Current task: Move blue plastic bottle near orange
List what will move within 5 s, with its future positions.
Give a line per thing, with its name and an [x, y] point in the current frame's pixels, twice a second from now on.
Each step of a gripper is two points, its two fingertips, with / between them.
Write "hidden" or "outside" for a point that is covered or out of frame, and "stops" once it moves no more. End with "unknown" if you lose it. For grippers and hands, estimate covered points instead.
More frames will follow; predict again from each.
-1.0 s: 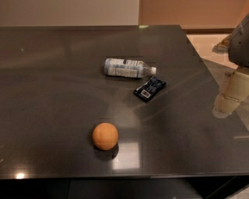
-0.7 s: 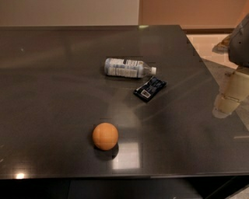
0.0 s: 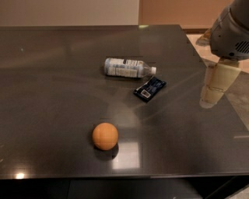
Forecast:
clear plastic bottle with blue label: [128, 68] [128, 68] [128, 68] [128, 68] [128, 68] [128, 68] [128, 68] [128, 69] [126, 69] [124, 71] [121, 80]
robot gripper with beige fingers: [206, 105]/[198, 43] [189, 97]/[184, 42] [171, 89]/[171, 42] [156, 83]/[159, 42] [146, 80]/[150, 44] [140, 80]/[144, 47] [134, 81]/[139, 50] [131, 79]/[135, 55] [130, 75]/[132, 62] [128, 78]/[129, 64] [127, 88]/[127, 72]

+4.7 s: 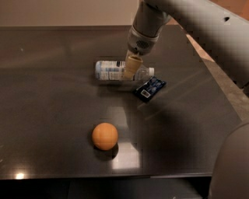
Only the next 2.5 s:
clear plastic bottle with blue label: [123, 71] [121, 85] [119, 97] [119, 106] [120, 108] [120, 109]
robot gripper with beige fingers: [127, 79]/[128, 65] [127, 92]/[126, 76] [127, 105]/[125, 87] [127, 113]/[124, 94] [128, 115]/[125, 96] [129, 116]/[125, 97]

